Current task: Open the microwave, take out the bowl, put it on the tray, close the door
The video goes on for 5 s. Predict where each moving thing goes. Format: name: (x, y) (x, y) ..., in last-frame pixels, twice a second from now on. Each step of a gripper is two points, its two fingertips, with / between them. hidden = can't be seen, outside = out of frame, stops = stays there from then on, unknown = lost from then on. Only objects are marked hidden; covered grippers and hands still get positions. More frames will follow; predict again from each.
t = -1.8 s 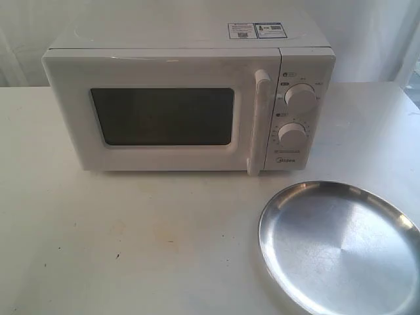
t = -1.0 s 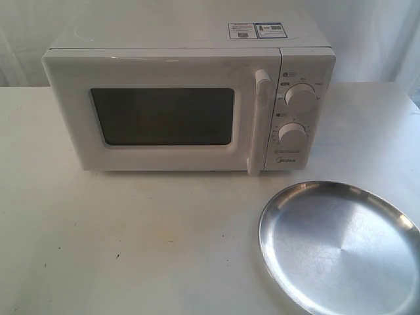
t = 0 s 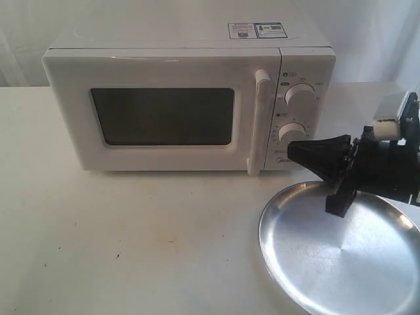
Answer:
white microwave door: (165, 110) (165, 110) (165, 110) (164, 116) (163, 125) (162, 131) (162, 134) (157, 143) (155, 146) stops
black robot gripper: (288, 153)/(289, 146) (268, 140)/(285, 121) (257, 147)/(274, 128) (248, 158)/(261, 143) (240, 170)/(247, 163) (235, 179)/(239, 171) (235, 190)/(241, 172) (243, 221)/(246, 202) (248, 218)/(249, 209) (258, 185)/(258, 179) (264, 175)/(263, 169)

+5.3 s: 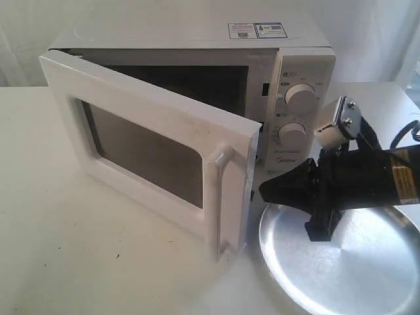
white microwave door: (152, 150) (151, 151) (110, 165) (68, 179) (43, 187) stops
cream ceramic bowl: hidden hidden hidden hidden (165, 108) (171, 103) (174, 101) (251, 153) (321, 199) (333, 218) (344, 237)
black robot gripper: (261, 194)/(260, 188) (256, 178)/(255, 173) (225, 160)/(225, 156) (194, 143)/(195, 139) (163, 133)/(169, 125) (160, 123)/(174, 109) (155, 119)/(162, 112) (222, 167)/(227, 162) (245, 188)/(248, 182) (185, 170)/(187, 163) (125, 152)/(125, 144)

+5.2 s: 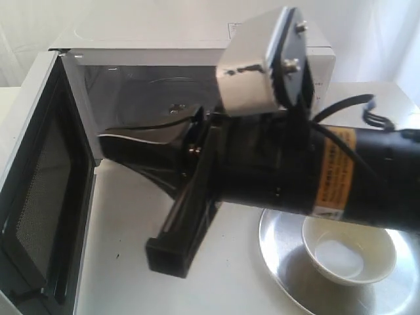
white microwave door: (42, 188) (42, 188) (42, 188) (53, 194) (99, 161) (154, 119) (165, 110) stops
black robot gripper: (101, 145)/(100, 136) (29, 175)/(29, 168) outside outside outside (125, 98)/(129, 95) outside (233, 199)/(238, 189) (279, 178)/(283, 169) outside outside

